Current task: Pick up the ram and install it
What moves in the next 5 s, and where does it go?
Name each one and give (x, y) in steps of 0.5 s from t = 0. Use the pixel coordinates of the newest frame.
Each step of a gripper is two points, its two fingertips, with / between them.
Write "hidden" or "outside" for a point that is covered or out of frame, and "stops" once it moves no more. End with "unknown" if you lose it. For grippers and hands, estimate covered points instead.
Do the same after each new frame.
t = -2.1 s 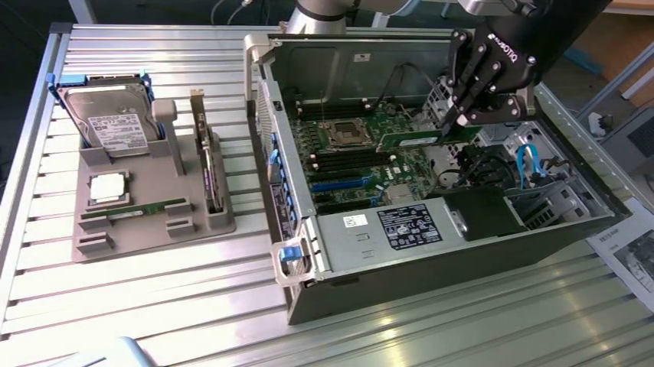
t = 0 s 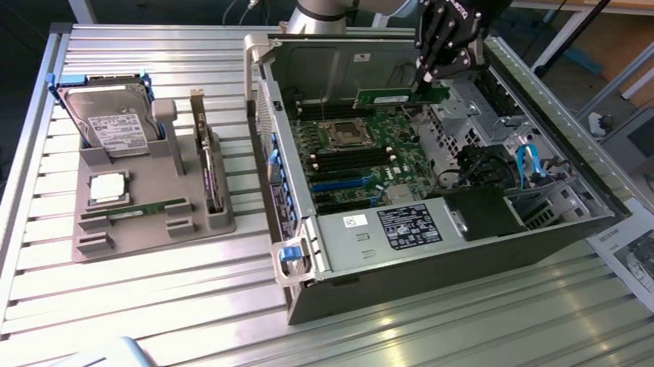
green RAM stick: (402, 97) (394, 86) (393, 85) (392, 85) (389, 91) (388, 93) (388, 93) (386, 92) stops

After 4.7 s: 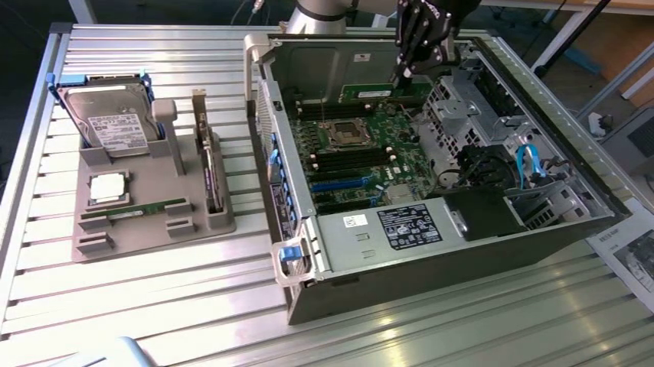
green RAM stick: (384, 92) (382, 97) (380, 103) (377, 111) (374, 118) (372, 125) (369, 129) (367, 133) (366, 137) (364, 141) (363, 145)
gripper: (382, 123)/(382, 124) (381, 129)/(381, 130) (379, 135)/(379, 136) (377, 145)/(377, 146) (375, 152)/(375, 153) (373, 161)/(373, 162) (372, 166)/(372, 167) (370, 171)/(371, 172) (369, 177)/(369, 178) (368, 181)/(368, 182) (366, 187)/(366, 188)

